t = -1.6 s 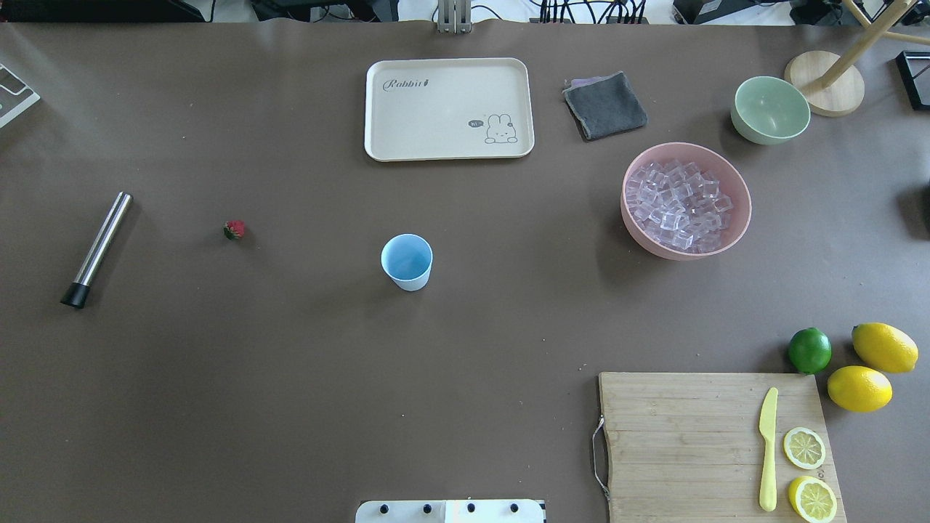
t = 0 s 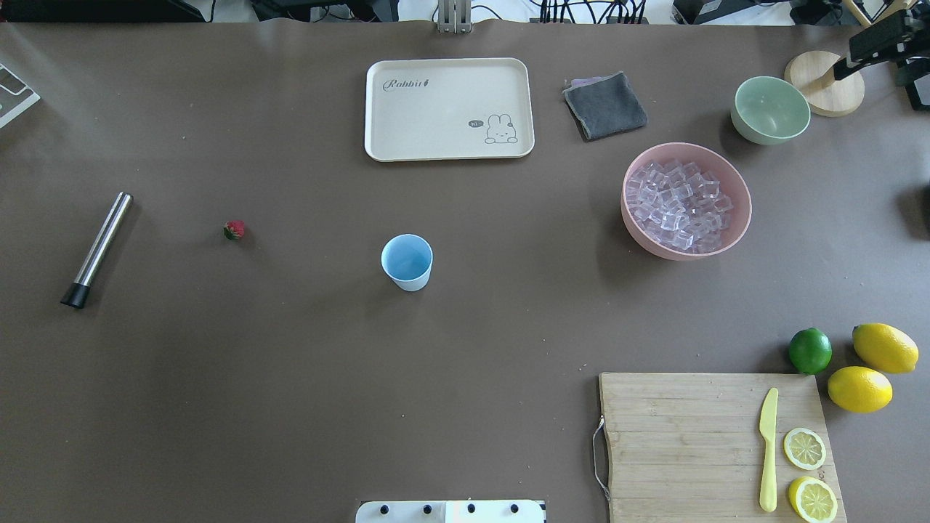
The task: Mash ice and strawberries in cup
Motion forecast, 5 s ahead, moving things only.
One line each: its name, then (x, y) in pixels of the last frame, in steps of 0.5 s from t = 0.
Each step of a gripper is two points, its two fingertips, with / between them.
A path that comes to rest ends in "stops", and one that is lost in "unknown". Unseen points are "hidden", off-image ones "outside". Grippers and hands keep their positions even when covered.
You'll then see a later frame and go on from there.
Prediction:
clear ice cube: (660, 216) (660, 216) (660, 216) (660, 216) (660, 216) (660, 216) (660, 216) (660, 216) (661, 217) (663, 212) (659, 191)
robot's right gripper: (832, 76)/(889, 81) (700, 135)/(755, 132) (665, 194)/(718, 187) (658, 212)/(708, 204) (655, 214)/(704, 207) (652, 218)/(698, 211) (647, 222)/(690, 215) (649, 222)/(689, 216) (655, 221)/(682, 217) (654, 216)/(679, 213) (656, 202)/(681, 199)

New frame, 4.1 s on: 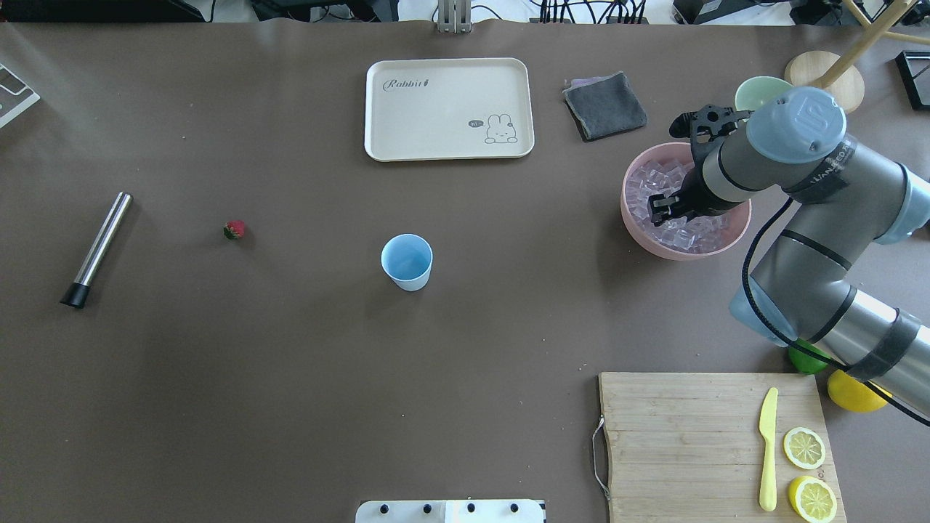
clear ice cube: (661, 218) (664, 210) (657, 183) (597, 162) (471, 169) (399, 203) (399, 232) (404, 251) (406, 261) (407, 268) (407, 269)
robot's right gripper: (656, 221)/(680, 217) (653, 214)/(678, 211) (655, 195)/(681, 192) (585, 146)/(615, 148) (452, 166)/(483, 168) (382, 205)/(413, 206) (382, 227)/(412, 227) (392, 245)/(420, 245) (396, 249)/(424, 248) (390, 254)/(424, 253) (398, 190)/(458, 191)

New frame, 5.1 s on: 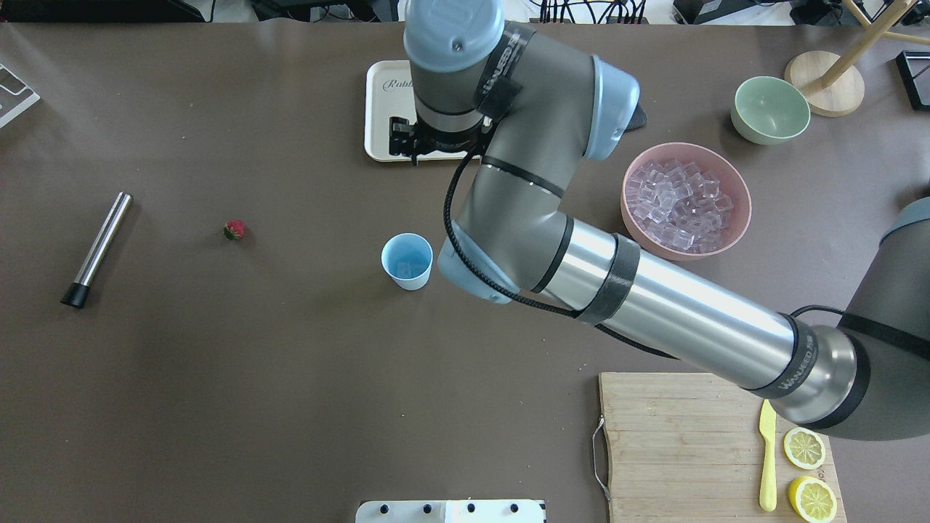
clear ice cube: (664, 198) (664, 198) (664, 198) (664, 198) (664, 198) (664, 198) (664, 198) (664, 200) (662, 202) (661, 197) (642, 186)
robot's right gripper: (423, 159)/(484, 159) (577, 115)/(637, 101) (622, 161)/(676, 145) (645, 173)/(700, 162) (652, 183)/(703, 176) (661, 191)/(711, 186) (645, 198)/(695, 195) (648, 203)/(683, 200) (651, 203)/(670, 201) (654, 198)/(667, 197) (649, 184)/(662, 183)

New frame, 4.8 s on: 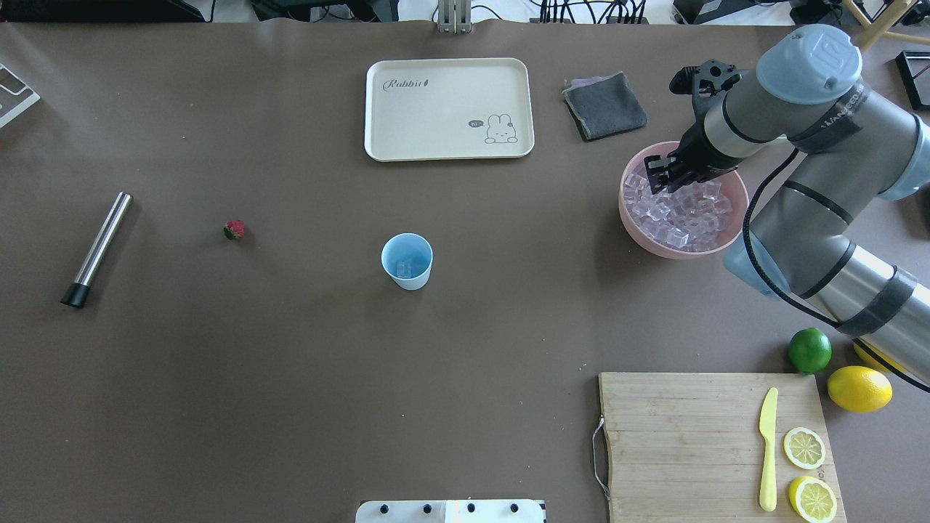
clear ice cube: (663, 189) (596, 180) (511, 183) (425, 214) (406, 236) (407, 242) (407, 251) (407, 261) stops
robot's left gripper: outside outside outside outside/(37, 112) (5, 100)/(50, 116) (13, 102)/(57, 119) (16, 103)/(60, 121) (43, 94)/(88, 111) (173, 135)/(221, 152) (224, 185)/(270, 203) (217, 192)/(262, 211)
robot's right gripper: (653, 189)/(666, 188) (615, 170)/(629, 169) (502, 184)/(516, 184) (401, 219)/(416, 220) (400, 234)/(415, 235) (401, 240)/(415, 241) (398, 242)/(417, 244) (400, 223)/(459, 231) (610, 175)/(667, 174) (869, 172)/(921, 158) outside

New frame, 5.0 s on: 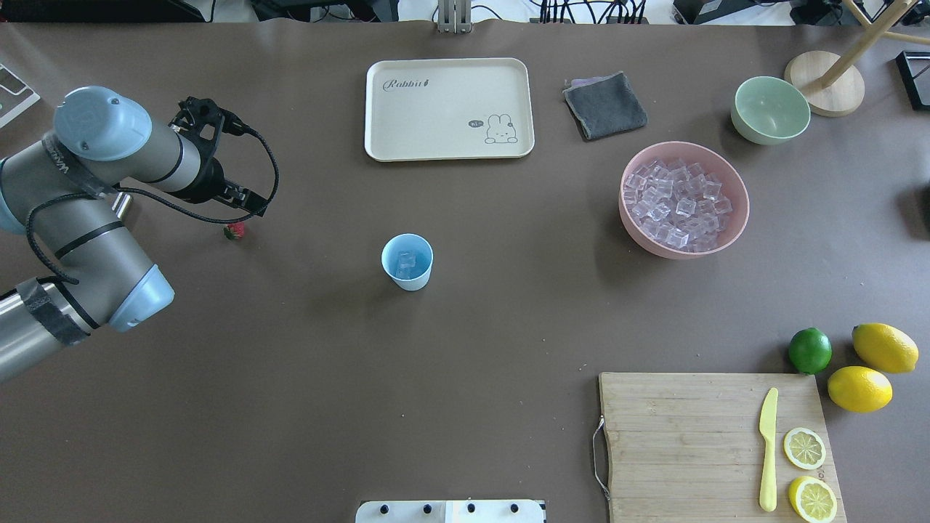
red strawberry: (234, 230) (234, 230) (231, 229) (227, 225) (239, 207) (319, 199) (390, 225) (409, 247) (414, 264) stops
robot's left gripper: (218, 191)/(262, 211) (215, 199)/(259, 217) (209, 209)/(248, 225) (223, 217)/(238, 223) (232, 199)/(247, 204) (311, 184)/(327, 188) (393, 213)/(410, 216) (408, 237)/(425, 241) (401, 246)/(425, 251) (369, 229)/(424, 240) (223, 142)/(276, 156)

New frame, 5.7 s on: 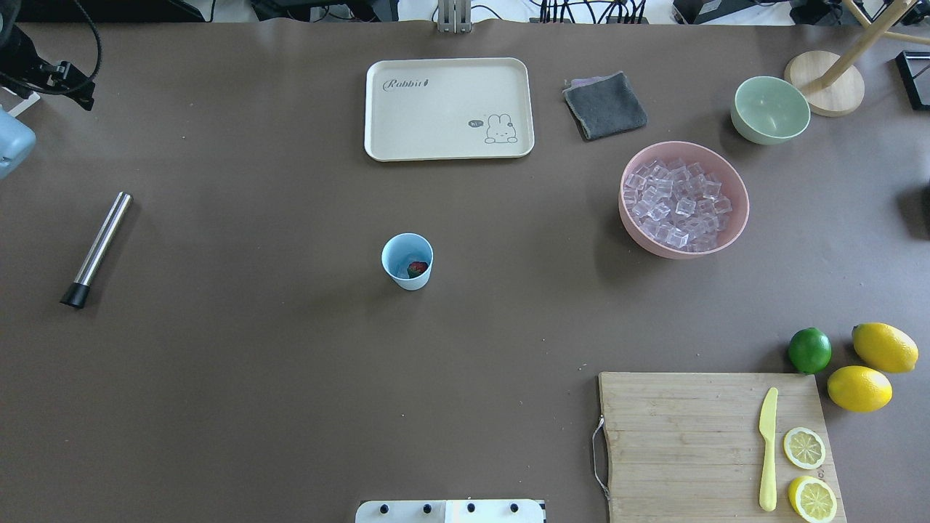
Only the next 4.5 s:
steel muddler with black tip: (97, 250) (97, 250) (97, 250) (97, 250) (98, 250) (114, 254) (119, 247) (126, 152) (217, 111) (344, 166)
robot's left gripper: (35, 93)/(93, 105) (80, 142)/(131, 152) (87, 186)/(135, 195) (84, 200)/(129, 206) (109, 211)/(144, 216) (125, 221)/(145, 224) (131, 213)/(145, 216) (125, 119)/(141, 121) (204, 52)/(222, 51) (335, 123)/(354, 123)

